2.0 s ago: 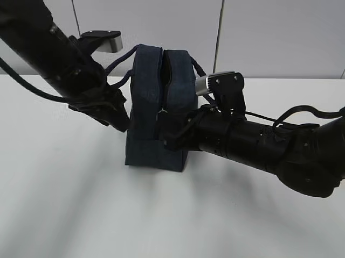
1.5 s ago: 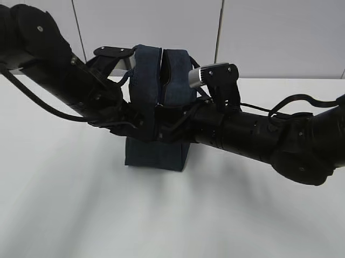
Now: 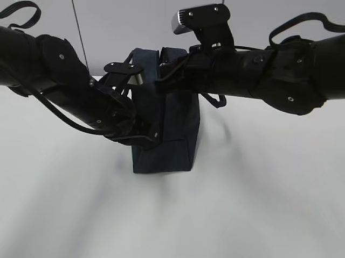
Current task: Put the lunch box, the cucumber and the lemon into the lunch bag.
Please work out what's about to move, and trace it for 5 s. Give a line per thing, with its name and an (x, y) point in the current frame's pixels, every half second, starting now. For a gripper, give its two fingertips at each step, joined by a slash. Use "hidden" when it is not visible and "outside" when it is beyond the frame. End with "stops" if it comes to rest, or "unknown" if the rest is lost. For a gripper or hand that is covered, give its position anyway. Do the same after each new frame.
robot's left gripper: (149, 144)/(149, 144) (152, 146)/(152, 146) (152, 147)/(153, 147) (152, 147)/(152, 148) (152, 148)/(152, 148) (155, 150)/(156, 150) (147, 150)/(151, 151) (119, 127)/(135, 126) (129, 57)/(145, 51) (140, 71)/(155, 65) (151, 80)/(152, 80)
robot's right gripper: (165, 72)/(165, 72) (162, 55)/(162, 55) (159, 44)/(159, 44) (162, 47)/(162, 47) (159, 37)/(159, 37) (164, 37)/(164, 37) (168, 41)/(168, 41) (169, 42)/(169, 42) (169, 42)/(169, 42) (171, 43)/(171, 43) (173, 42)/(173, 42)

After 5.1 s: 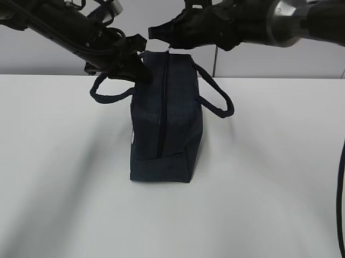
dark blue lunch bag: (167, 117) (165, 118) (161, 120) (156, 124) (152, 127) (150, 131) (148, 135) (147, 137) (146, 138) (146, 138) (143, 139)
robot's left gripper: (151, 82)/(152, 82) (151, 85)/(151, 85) (149, 86)/(149, 86) (148, 84)/(148, 84) (146, 85)/(146, 85) (145, 87)/(145, 87) (145, 88)/(146, 88) stops
robot's right gripper: (174, 39)/(174, 39) (174, 39)/(174, 39) (181, 43)/(181, 43) (186, 51)/(186, 51) (185, 59)/(185, 59) (184, 68)/(184, 68) (188, 76)/(188, 76) (190, 82)/(190, 82) (191, 87)/(191, 87) (193, 83)/(195, 83) (192, 83)/(207, 84)

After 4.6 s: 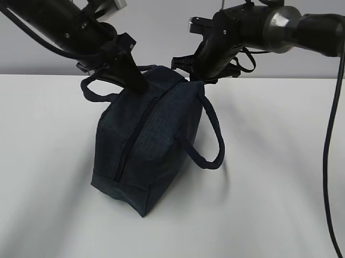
dark blue lunch bag: (146, 138) (143, 139) (139, 140) (135, 141) stops
robot's left gripper: (145, 90)/(145, 90) (144, 91)/(144, 91) (133, 96)/(133, 96) (129, 98)/(130, 98) (112, 102)/(123, 102) (104, 68)/(120, 69) (58, 17)/(79, 18) outside/(4, 29) outside stops
robot's right gripper: (193, 83)/(198, 83) (195, 80)/(210, 81) (204, 67)/(220, 66) (207, 68)/(224, 65) (208, 61)/(225, 58) (234, 54)/(254, 50) (287, 33)/(311, 28) outside outside stops

